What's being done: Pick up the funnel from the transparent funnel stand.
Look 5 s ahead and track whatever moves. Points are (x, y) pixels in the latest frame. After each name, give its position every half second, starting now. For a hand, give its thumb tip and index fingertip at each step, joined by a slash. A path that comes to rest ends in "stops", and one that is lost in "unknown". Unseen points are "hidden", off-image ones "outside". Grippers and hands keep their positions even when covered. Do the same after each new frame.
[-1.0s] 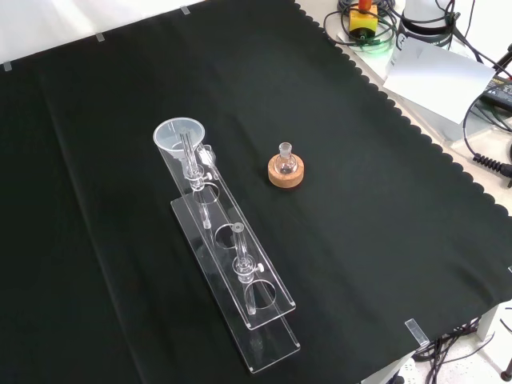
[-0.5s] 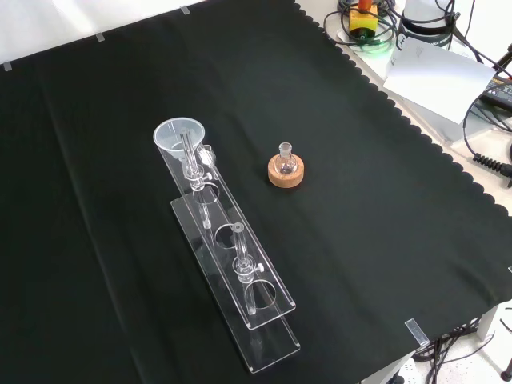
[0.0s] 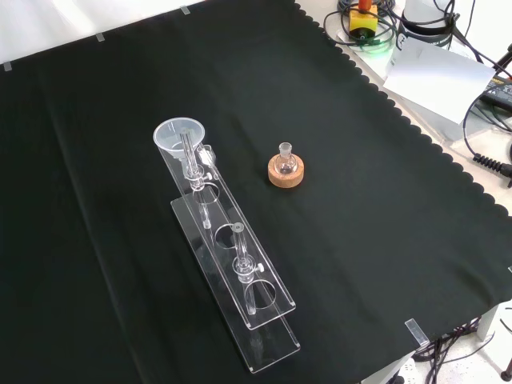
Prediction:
translucent plastic funnel: (180, 143) (180, 143) (180, 143) (180, 143) (180, 143) (180, 143) (180, 143) (180, 143) (180, 143) (180, 143) (182, 133)
white robot hand: outside outside outside (209, 67)/(145, 58) (214, 100)/(144, 94) (218, 132)/(144, 130) (217, 137)/(142, 137) (215, 142)/(140, 144) (217, 145)/(142, 148) (219, 145)/(145, 153) (217, 136)/(147, 143)

